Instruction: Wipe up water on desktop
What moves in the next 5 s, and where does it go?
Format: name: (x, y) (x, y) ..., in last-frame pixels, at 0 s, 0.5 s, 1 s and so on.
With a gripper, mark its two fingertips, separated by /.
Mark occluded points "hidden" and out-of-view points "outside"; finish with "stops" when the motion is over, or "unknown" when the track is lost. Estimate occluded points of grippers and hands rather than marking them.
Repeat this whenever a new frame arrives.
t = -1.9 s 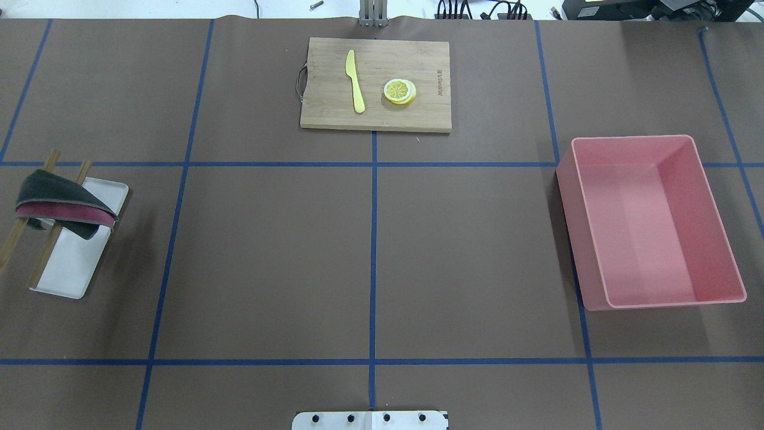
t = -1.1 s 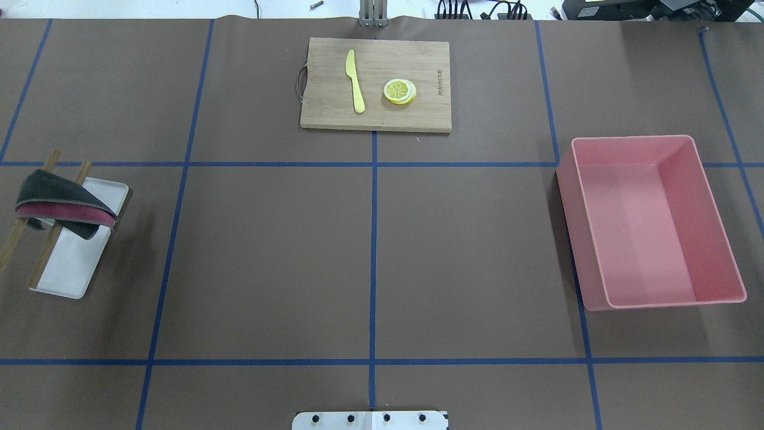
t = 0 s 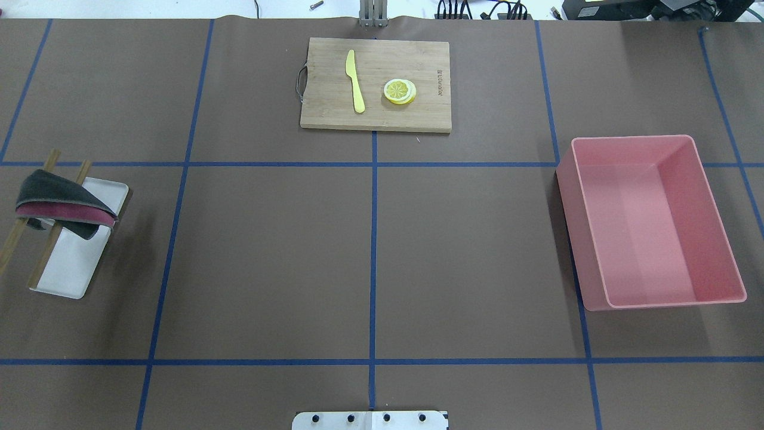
grey and pink cloth: (63, 204) (63, 204) (63, 204) (63, 204) (63, 204) (63, 204) (63, 204) (66, 204) (58, 201) (42, 162) (72, 112)
robot's left gripper: outside outside outside outside (1, 157)/(44, 154) (16, 172)/(57, 169) (16, 184)/(53, 182) (32, 186)/(43, 186) (26, 189)/(28, 188) (4, 151)/(5, 150) (33, 85)/(34, 84)

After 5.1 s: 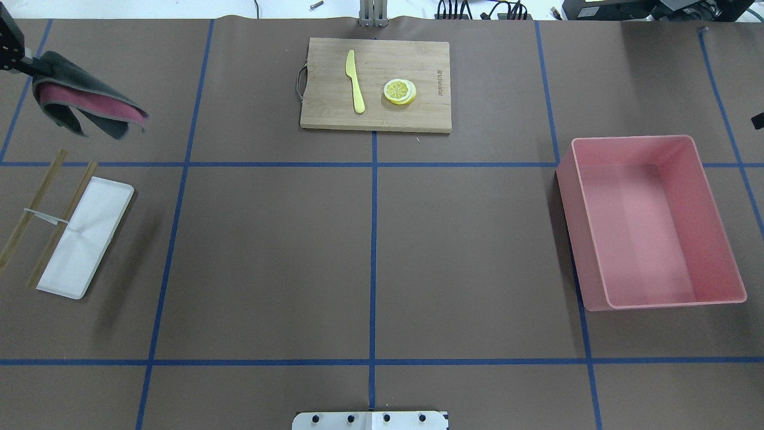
grey and pink cloth: (85, 97) (153, 84) (221, 104) (281, 138) (320, 146) (341, 152) (354, 156) (363, 170) (362, 171) (363, 174) (387, 191)
robot's left gripper: (48, 74)/(50, 73) (122, 57)/(123, 56) (198, 78)/(199, 77) (262, 112)/(263, 111) (303, 122)/(305, 121) (327, 128)/(329, 126) (343, 132)/(345, 131) (355, 148)/(356, 146) (355, 149)/(357, 148) (355, 147)/(357, 145) (321, 140)/(357, 112)
robot's right gripper: (758, 124)/outside (664, 106)/(698, 93) (577, 78)/(613, 58) (474, 112)/(508, 82) (414, 152)/(448, 118) (389, 175)/(422, 138) (375, 194)/(408, 156) (374, 197)/(401, 165) (388, 184)/(391, 181) (389, 183)/(390, 183) (401, 186)/(402, 185)

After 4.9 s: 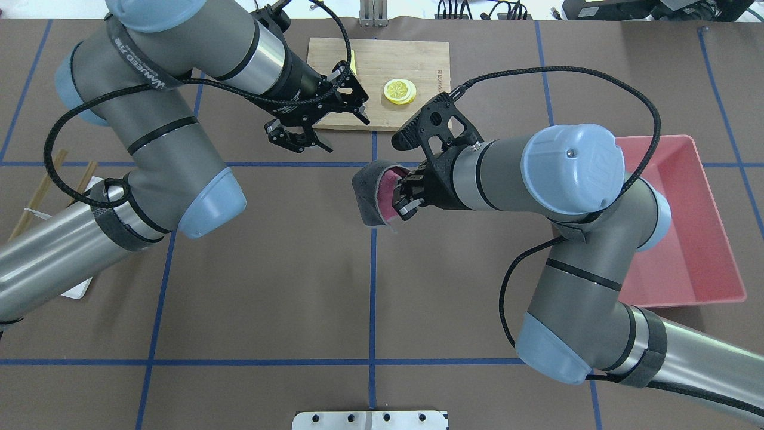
grey and pink cloth: (380, 193) (415, 177) (468, 133) (483, 137) (497, 141) (472, 181) (445, 224) (417, 263) (389, 301) (405, 271) (436, 229)
robot's left gripper: (333, 142)/(362, 120) (261, 117)/(302, 80) (161, 80)/(202, 45) (97, 68)/(138, 37) (81, 66)/(122, 35) (36, 61)/(78, 41) outside/(17, 45) outside/(2, 49) outside stops
robot's right gripper: (396, 185)/(397, 184) (431, 167)/(432, 166) (487, 120)/(488, 119) (509, 112)/(510, 111) (516, 126)/(517, 125) (489, 177)/(489, 176) (458, 230)/(459, 229) (422, 284)/(423, 283) (399, 309)/(399, 309) (422, 257)/(423, 256) (455, 213)/(455, 213)

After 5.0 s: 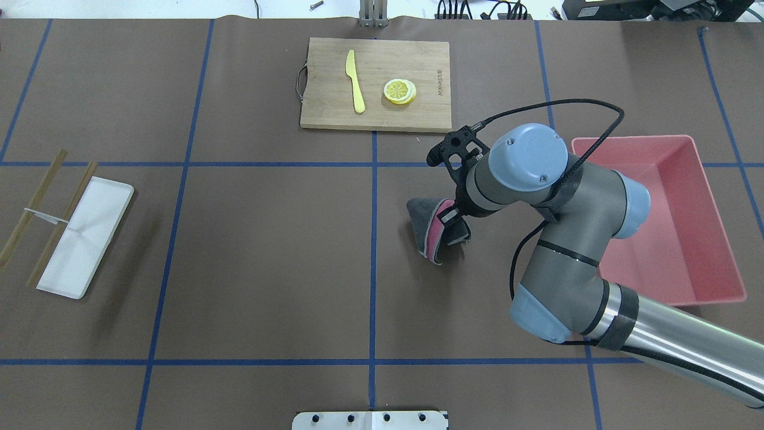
grey and pink cloth: (437, 228) (470, 190) (482, 175) (471, 182) (448, 224) (447, 268) (454, 278) (463, 253) (474, 219) (479, 178) (504, 128)
robot's right gripper: (455, 212)/(456, 212) (492, 173)/(493, 172) (509, 158)/(510, 158) (486, 184)/(487, 184) (465, 228)/(466, 227) (467, 280)/(468, 280) (475, 279)/(476, 278) (490, 242)/(491, 241) (501, 207)/(502, 207) (500, 168)/(501, 168) (518, 113)/(519, 113)

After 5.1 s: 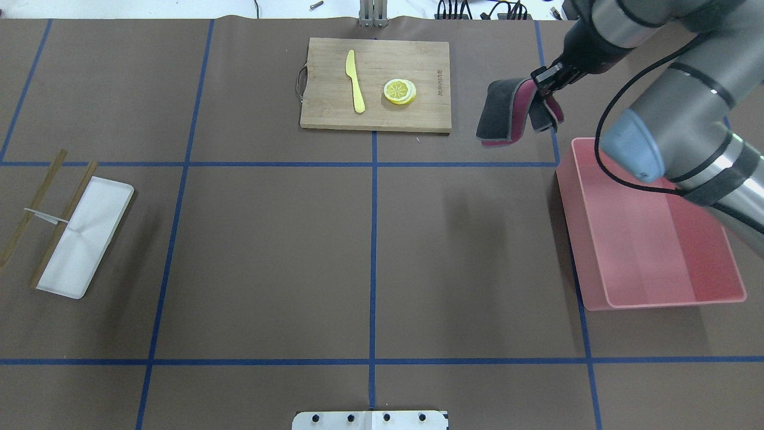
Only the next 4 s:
grey and pink cloth: (516, 111) (605, 130) (612, 158) (611, 187) (611, 195) stops
robot's right gripper: (540, 97)/(541, 97) (634, 112)/(635, 112) (665, 162)/(666, 162) (655, 153)/(676, 145) (703, 144)/(751, 131) outside outside outside outside

